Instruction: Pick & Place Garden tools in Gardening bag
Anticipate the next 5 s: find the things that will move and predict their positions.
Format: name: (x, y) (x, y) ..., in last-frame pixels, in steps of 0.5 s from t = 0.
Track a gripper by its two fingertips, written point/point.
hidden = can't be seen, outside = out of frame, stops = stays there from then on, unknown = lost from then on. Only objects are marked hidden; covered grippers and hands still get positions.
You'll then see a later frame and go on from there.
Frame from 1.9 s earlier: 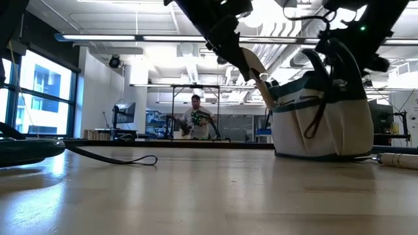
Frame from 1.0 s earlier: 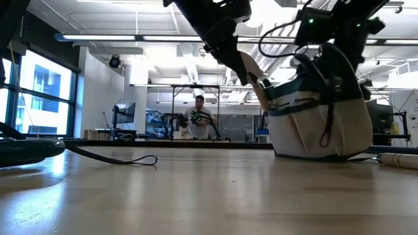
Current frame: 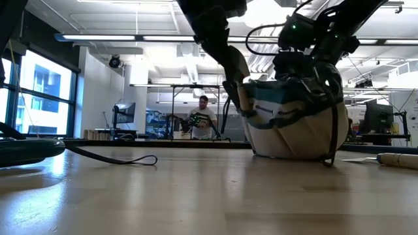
beige and green gardening bag: (296, 120) (298, 119) (304, 117) (308, 116) (310, 116) (306, 120) (274, 120) (260, 120) stops
green-handled pruning shears: (318, 91) (323, 104) (330, 115) (325, 121) (328, 121) (339, 119) (303, 123) (247, 128) (234, 131) stops
small wooden-handled trowel: (244, 94) (248, 97) (250, 97) (255, 97) (257, 97) (257, 96) (239, 96) (228, 84) (229, 87) stops
robot's left gripper: (233, 72)/(233, 72) (239, 80)/(239, 80) (240, 79)/(240, 79) (245, 78)/(245, 78) (246, 77)/(246, 77) (247, 77)/(247, 77) (237, 79)/(237, 79) (226, 62)/(226, 62) (227, 72)/(227, 72) (230, 70)/(230, 70) (231, 70)/(231, 70)
robot's right gripper: (283, 121)/(283, 121) (291, 125)/(291, 125) (315, 128)/(315, 128) (330, 97)/(330, 97) (337, 106)/(337, 106) (312, 130)/(312, 130) (275, 131)/(275, 131) (252, 110)/(252, 110) (277, 99)/(277, 99) (275, 39)/(275, 40) (284, 42)/(274, 52)

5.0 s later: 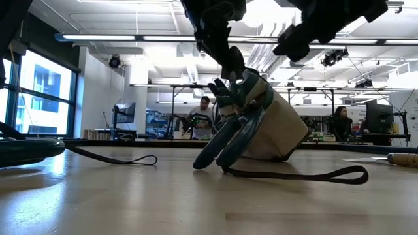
beige and green gardening bag: (263, 117) (263, 117) (266, 116) (269, 116) (269, 116) (272, 116) (285, 117) (294, 117) stops
green-handled pruning shears: (234, 131) (234, 131) (240, 131) (244, 131) (244, 131) (254, 130) (282, 127) (299, 126) stops
small wooden-handled trowel: (232, 86) (232, 86) (234, 85) (236, 84) (236, 84) (238, 83) (245, 80) (250, 78) (251, 83) stops
robot's left gripper: (231, 70)/(231, 70) (231, 70)/(231, 70) (233, 68)/(233, 68) (234, 68)/(234, 68) (234, 67)/(234, 67) (236, 67)/(236, 67) (244, 61)/(244, 61) (246, 60)/(246, 60) (248, 66)/(248, 66) (246, 69)/(247, 68) (245, 70)/(251, 65)
robot's right gripper: (284, 42)/(274, 52) (272, 67)/(266, 66) (270, 78)/(263, 77) (270, 82)/(264, 80) (270, 86)/(268, 86) (289, 98)/(289, 98) (318, 106)/(318, 106) stops

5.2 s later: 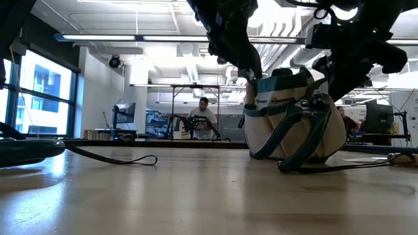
green-handled pruning shears: (301, 127) (301, 127) (301, 127) (301, 127) (301, 127) (301, 127) (301, 127) (301, 127) (301, 127) (297, 127) (291, 127)
small wooden-handled trowel: (251, 86) (251, 86) (251, 86) (251, 86) (251, 86) (251, 86) (251, 86) (251, 86) (252, 86) (252, 90) (254, 98)
robot's left gripper: (246, 70)/(253, 63) (245, 61)/(252, 55) (246, 52)/(254, 46) (244, 52)/(252, 46) (243, 54)/(251, 49) (244, 60)/(251, 55) (245, 75)/(253, 72) (244, 77)/(251, 74) (242, 78)/(246, 76) (246, 79)/(246, 78) (248, 91)/(248, 91)

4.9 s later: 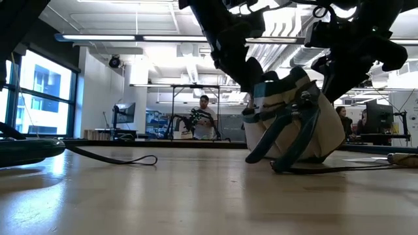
robot's left gripper: (248, 91)/(248, 91) (245, 94)/(246, 93) (242, 79)/(248, 77) (236, 51)/(242, 43) (212, 40)/(216, 20) (232, 78)/(248, 67) (242, 89)/(265, 77) (254, 118)/(281, 100) (255, 117)/(281, 100) (258, 116)/(283, 100) (265, 128)/(291, 110)

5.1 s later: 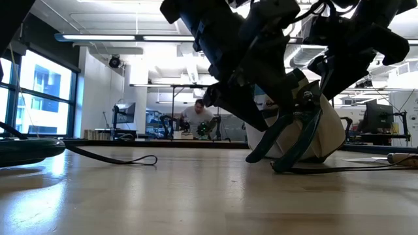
green-handled pruning shears: (293, 128) (293, 127) (293, 126) (289, 108) (282, 78) (267, 74) (262, 75) (261, 70) (233, 3) (248, 0) (248, 5)
robot's left gripper: (265, 128)/(290, 111) (268, 137)/(292, 121) (283, 127)/(285, 125) (284, 123)/(287, 121) (279, 75)/(282, 72) (256, 76)/(258, 74) (253, 78)/(255, 76) (251, 76)/(252, 74) outside (250, 4)/outside (243, 12)/(245, 7)
robot's right gripper: (318, 104)/(318, 104) (318, 104)/(318, 104) (318, 104)/(318, 104) (319, 104)/(319, 104) (309, 83)/(309, 83) (319, 73)/(319, 73) (327, 77)/(326, 79) (327, 67)/(323, 74) outside outside outside

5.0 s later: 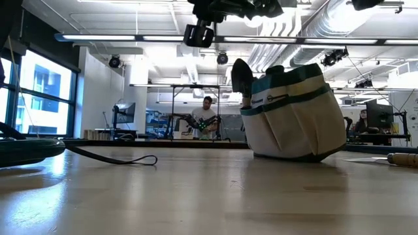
green-handled pruning shears: (248, 5) (248, 7) (256, 10) (266, 10) hidden hidden hidden (299, 36) (297, 53) (299, 67) (302, 70)
robot's left gripper: (243, 12)/(245, 7) (242, 12)/(243, 8) (242, 19)/(244, 16) (250, 17)/(254, 3) outside outside outside outside outside outside outside
robot's right gripper: outside outside (252, 7)/(250, 0) outside outside outside outside (295, 4)/(290, 8) (287, 42)/(284, 46) (289, 55)/(286, 58) (299, 57)/(298, 59)

